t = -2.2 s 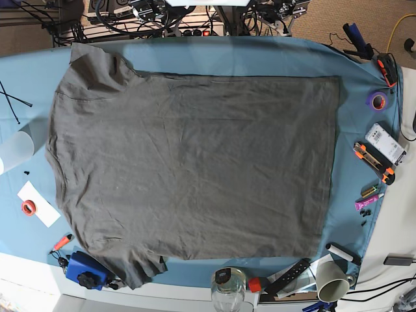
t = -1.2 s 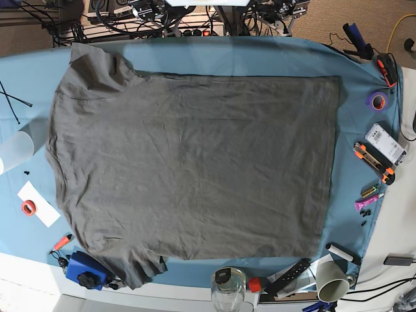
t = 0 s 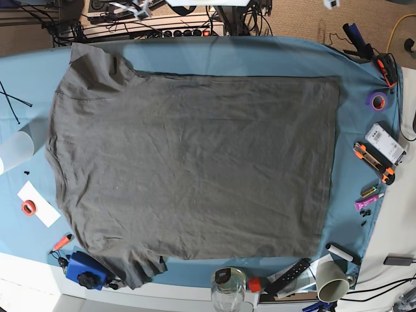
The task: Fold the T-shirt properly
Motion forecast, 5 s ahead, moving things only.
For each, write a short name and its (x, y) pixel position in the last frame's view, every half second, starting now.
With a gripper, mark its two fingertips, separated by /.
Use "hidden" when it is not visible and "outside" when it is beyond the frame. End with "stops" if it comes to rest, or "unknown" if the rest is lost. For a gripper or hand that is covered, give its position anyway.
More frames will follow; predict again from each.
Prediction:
robot's right gripper: outside outside (84, 29)/(83, 29) (80, 24)/(66, 28) (91, 25)/(77, 30) (99, 37)/(86, 43) (74, 34)/(66, 34) (76, 42)/(70, 40) (76, 43)/(69, 41) (72, 46)/(65, 44) (76, 49)/(68, 47)

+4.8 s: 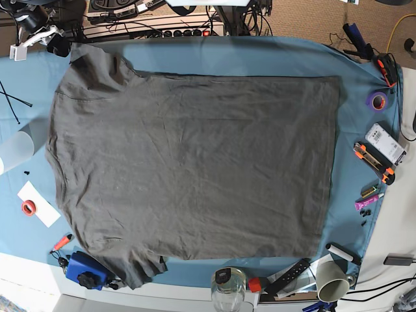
gray T-shirt: (188, 165) (188, 165) (188, 165) (188, 165) (188, 165) (188, 165) (188, 165) (187, 164) (186, 158) (193, 143) (196, 137)
robot's left gripper: outside (315, 0)/(314, 0) (314, 5)/(314, 5) (328, 55)/(318, 53) (353, 83)/(337, 83) (340, 87)/(327, 89) (338, 95)/(326, 98) (325, 90)/(324, 90) (322, 77)/(320, 77) (347, 66)/(345, 66) (349, 67)/(347, 67)
robot's right gripper: (71, 48)/(64, 47) (86, 53)/(78, 51) (82, 51)/(81, 51) (82, 50)/(81, 50) (82, 49)/(82, 49) (83, 48)/(82, 48) (83, 48)/(82, 48) (83, 48)/(82, 48) (64, 55)/(64, 55) (61, 33)/(60, 33) (62, 41)/(61, 41)

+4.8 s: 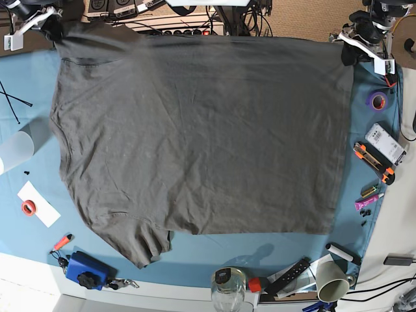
gray T-shirt: (196, 136) (196, 138) (196, 140) (196, 150) (197, 155) (197, 160) (196, 164) (196, 168) (196, 173) (196, 175) (196, 176)
robot's left gripper: (349, 66)/(348, 66) (351, 71)/(350, 71) (356, 80)/(355, 80) (343, 94)/(341, 94) (349, 112)/(348, 112) (346, 129)/(345, 130) (345, 139)/(344, 139) (350, 154)/(349, 154) (348, 157)/(347, 157) (346, 167)/(345, 168) (338, 173)/(337, 174)
robot's right gripper: (62, 31)/(62, 31) (61, 49)/(60, 49) (57, 62)/(56, 62) (71, 81)/(70, 81) (69, 109)/(68, 109) (69, 124)/(68, 124) (74, 134)/(73, 134) (75, 151)/(75, 150) (67, 157)/(66, 157) (71, 162)/(71, 162) (71, 163)/(71, 163)

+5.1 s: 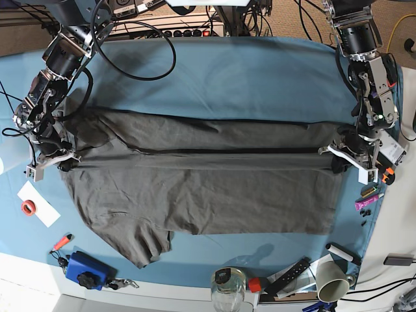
robot's left gripper: (338, 174)/(337, 174) (351, 181)/(339, 183) (350, 176)/(336, 176) (353, 150)/(335, 151) (345, 146)/(329, 150) (333, 143)/(322, 146) (319, 126)/(308, 127) (315, 118)/(305, 119) (310, 116)/(300, 116) (335, 143)/(320, 141) (344, 140)/(328, 143)
robot's right gripper: (71, 163)/(70, 163) (73, 167)/(69, 166) (54, 176)/(48, 175) (53, 172)/(47, 170) (53, 168)/(47, 166) (58, 147)/(52, 145) (42, 118)/(38, 114) (63, 117)/(58, 114) (76, 121)/(71, 118) stops

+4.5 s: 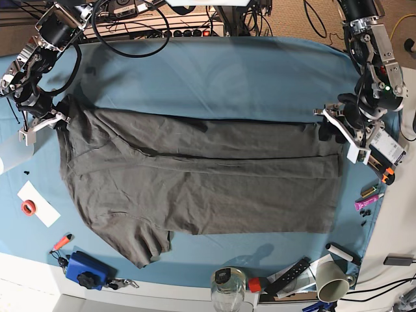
gray T-shirt: (195, 175) (194, 175) (192, 175) (191, 172) (192, 159) (193, 147) (194, 135) (194, 126) (194, 122) stops
robot's left gripper: (335, 143)/(320, 141) (344, 140)/(328, 143) (331, 146)/(328, 147) (335, 142)/(334, 142) (332, 127)/(331, 127) (336, 108)/(334, 108) (349, 95)/(347, 95) (348, 89)/(347, 89) (355, 86)/(346, 85) (367, 119)/(356, 116) (365, 124)/(355, 121)
robot's right gripper: (73, 121)/(68, 118) (73, 120)/(68, 118) (71, 119)/(70, 118) (52, 120)/(51, 119) (59, 108)/(57, 107) (53, 100)/(52, 100) (43, 82)/(42, 81) (48, 66)/(47, 66) (50, 69)/(46, 68) (41, 92)/(36, 92) (33, 127)/(29, 126)

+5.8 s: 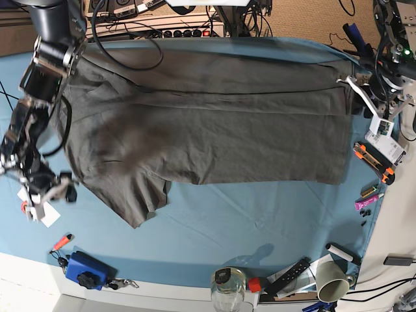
robot's left gripper: (363, 118)/(353, 115) (360, 116)/(349, 113) (359, 116)/(349, 113) (360, 118)/(349, 115) (360, 118)/(349, 115) (360, 118)/(349, 115) (360, 117)/(349, 115) (361, 119)/(350, 116) (381, 153)/(359, 152) (357, 177)/(338, 177) (350, 175)/(333, 177)
robot's right gripper: (76, 191)/(62, 190) (88, 174)/(74, 174) (87, 163)/(86, 163) (88, 160)/(87, 160) (86, 123)/(85, 123) (88, 120)/(77, 123) (70, 169)/(60, 169) (90, 167)/(81, 165) (111, 171)/(101, 169) stops

